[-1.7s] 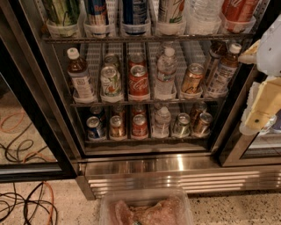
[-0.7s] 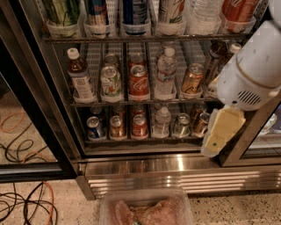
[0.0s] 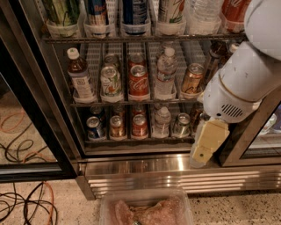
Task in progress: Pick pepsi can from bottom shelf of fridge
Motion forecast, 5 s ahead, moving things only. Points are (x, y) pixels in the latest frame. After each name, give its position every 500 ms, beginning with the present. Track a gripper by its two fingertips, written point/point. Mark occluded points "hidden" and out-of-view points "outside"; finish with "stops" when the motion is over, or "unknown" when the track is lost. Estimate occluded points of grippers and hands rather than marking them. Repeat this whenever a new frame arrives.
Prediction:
robot gripper: (195, 164)/(198, 99) (182, 173)/(191, 112) (169, 182)/(184, 125) (159, 191)/(179, 138) (151, 202)/(175, 151) (142, 211)/(169, 162) (136, 215)/(165, 167) (128, 220)/(157, 174) (121, 216)/(151, 175) (118, 209)/(149, 172) (117, 208)/(148, 172)

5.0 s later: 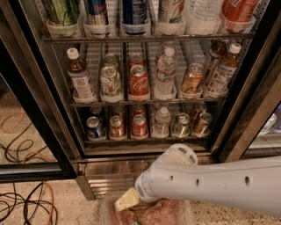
robot gripper: (117, 208)/(148, 172) (108, 194)/(140, 163) (103, 184)/(136, 157) (101, 177)/(133, 151) (98, 169)/(131, 145) (95, 166)/(127, 143) (91, 167)/(124, 144) (91, 163)/(124, 141) (89, 166)/(124, 144) (89, 170)/(125, 149) (90, 177)/(129, 156)

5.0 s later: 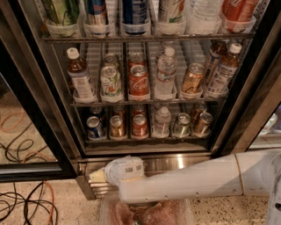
robot gripper: (90, 177)/(129, 156) (88, 175)/(127, 153) (85, 174)/(124, 153) (81, 174)/(120, 154) (80, 170)/(118, 153) (79, 166)/(114, 150) (76, 165)/(108, 149) (74, 164)/(104, 147) (78, 158)/(106, 142) (82, 152)/(110, 138) (83, 146)/(110, 134)

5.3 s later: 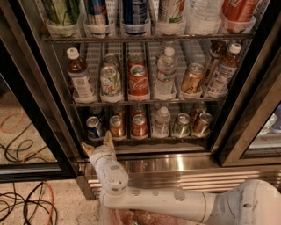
robot gripper: (83, 143)/(108, 131) (82, 140)/(106, 129) (83, 136)/(106, 126) (84, 133)/(106, 124) (85, 131)/(106, 123) (86, 129)/(107, 122) (86, 129)/(107, 122) (87, 127)/(108, 122) stops

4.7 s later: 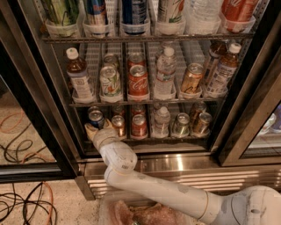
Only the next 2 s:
blue Pepsi can: (97, 122) (98, 124) (99, 130) (99, 137) (99, 144)
blue Pepsi can: (96, 118) (96, 119) (96, 122) (95, 125) (95, 127)
robot gripper: (86, 124)/(108, 120) (87, 127)/(109, 122) (87, 133)/(109, 128) (87, 140)/(109, 136) (86, 148)/(109, 144)

